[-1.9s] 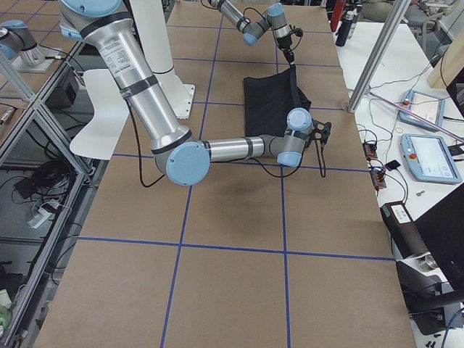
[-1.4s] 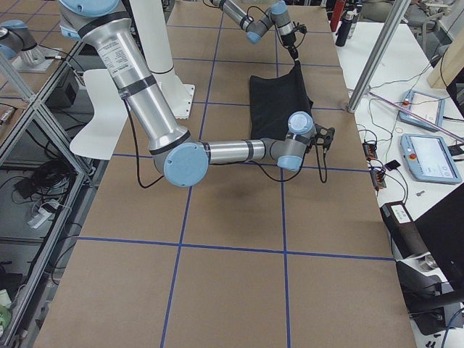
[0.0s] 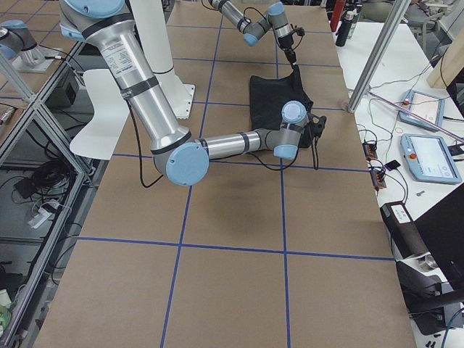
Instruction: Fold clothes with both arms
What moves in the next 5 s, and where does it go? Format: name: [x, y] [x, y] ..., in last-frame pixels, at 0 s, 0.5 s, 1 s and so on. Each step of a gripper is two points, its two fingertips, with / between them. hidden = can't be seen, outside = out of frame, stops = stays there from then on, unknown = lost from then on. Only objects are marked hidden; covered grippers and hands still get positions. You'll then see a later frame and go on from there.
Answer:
black garment: [282, 113] [283, 115] [283, 115] [283, 115] [283, 115] [283, 115] [283, 115] [283, 115] [279, 115] [267, 113] [254, 112]
robot's right gripper: [304, 128]/[304, 129] [308, 122]/[303, 134] [298, 112]/[289, 129] [280, 121]/[271, 136] [276, 132]/[267, 147] [268, 134]/[260, 149] [263, 136]/[256, 150] [260, 137]/[255, 148] [250, 138]/[250, 138] [231, 124]/[231, 124] [199, 94]/[199, 95]

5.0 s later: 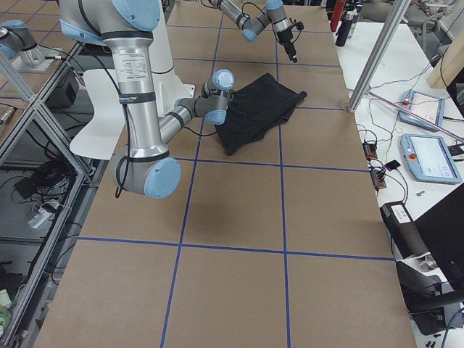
black garment: [255, 112] [246, 110] [237, 109] [237, 109] [237, 109] [237, 109] [237, 109] [237, 109] [237, 109] [240, 108] [248, 106]
robot's left gripper: [292, 59]/[295, 62] [292, 59]/[295, 61] [291, 59]/[294, 61] [286, 61]/[289, 63] [276, 68]/[279, 72] [269, 71]/[272, 75] [266, 74]/[268, 79] [265, 76]/[267, 79] [265, 79]/[265, 79] [266, 78]/[267, 78] [280, 76]/[281, 76]
robot's right gripper: [202, 96]/[201, 97] [187, 80]/[187, 81] [192, 71]/[187, 85] [220, 69]/[214, 86] [238, 70]/[232, 88] [243, 70]/[236, 88] [246, 70]/[239, 88] [247, 70]/[240, 88] [247, 71]/[240, 89] [249, 73]/[242, 91] [252, 74]/[244, 93]

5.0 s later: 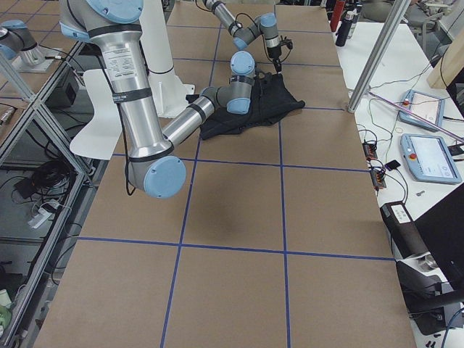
black garment: [247, 106] [257, 103] [262, 102] [265, 102] stops
robot's left gripper: [279, 76]/[279, 76] [293, 73]/[294, 73] [303, 77]/[303, 77] [310, 79]/[310, 80] [313, 81]/[313, 81] [313, 80]/[315, 83] [317, 70]/[321, 75] [313, 60]/[316, 63] [300, 55]/[303, 57] [292, 50]/[294, 51] [292, 50]/[293, 51]
robot's right gripper: [251, 74]/[244, 93] [254, 75]/[246, 93] [254, 76]/[246, 94] [254, 76]/[247, 94] [255, 76]/[247, 94] [255, 76]/[247, 95] [256, 74]/[249, 93] [261, 77]/[255, 96] [262, 80]/[259, 97] [258, 88]/[260, 102] [250, 96]/[253, 107]

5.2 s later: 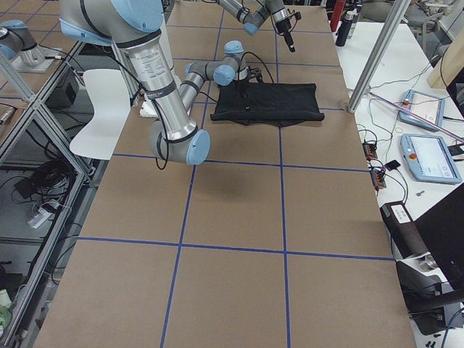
robot's right gripper: [244, 100]/[247, 111] [238, 106]/[241, 116] [237, 109]/[241, 118] [237, 111]/[240, 120] [237, 112]/[241, 121] [239, 116]/[242, 125] [238, 121]/[241, 131] [238, 118]/[241, 128] [234, 112]/[237, 122] stops

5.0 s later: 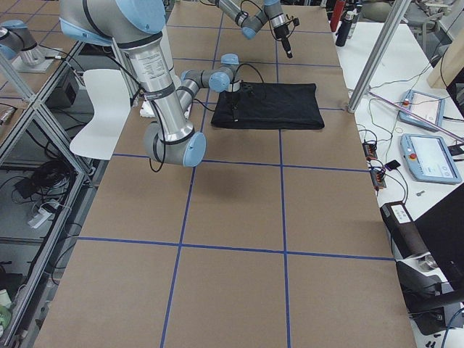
robot's right gripper: [232, 115]/[236, 124] [233, 117]/[237, 126] [233, 120]/[237, 129] [236, 122]/[240, 131] [240, 120]/[244, 130] [236, 114]/[241, 123] [234, 116]/[239, 126] [235, 119]/[239, 128] [238, 121]/[243, 130] [239, 120]/[244, 129] [234, 114]/[240, 124]

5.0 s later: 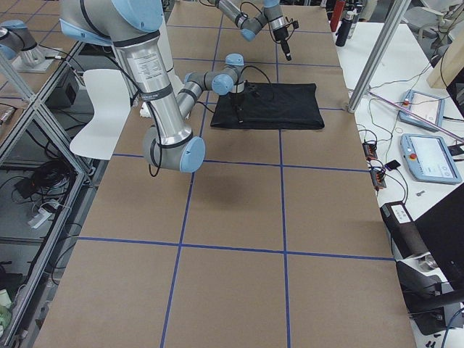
robot's right gripper: [235, 115]/[240, 124] [231, 116]/[236, 125] [229, 119]/[234, 129] [229, 122]/[235, 131] [232, 128]/[237, 137] [235, 128]/[240, 138] [239, 115]/[244, 125] [240, 116]/[246, 127] [239, 119]/[244, 130] [238, 121]/[244, 132] [241, 124]/[246, 135]

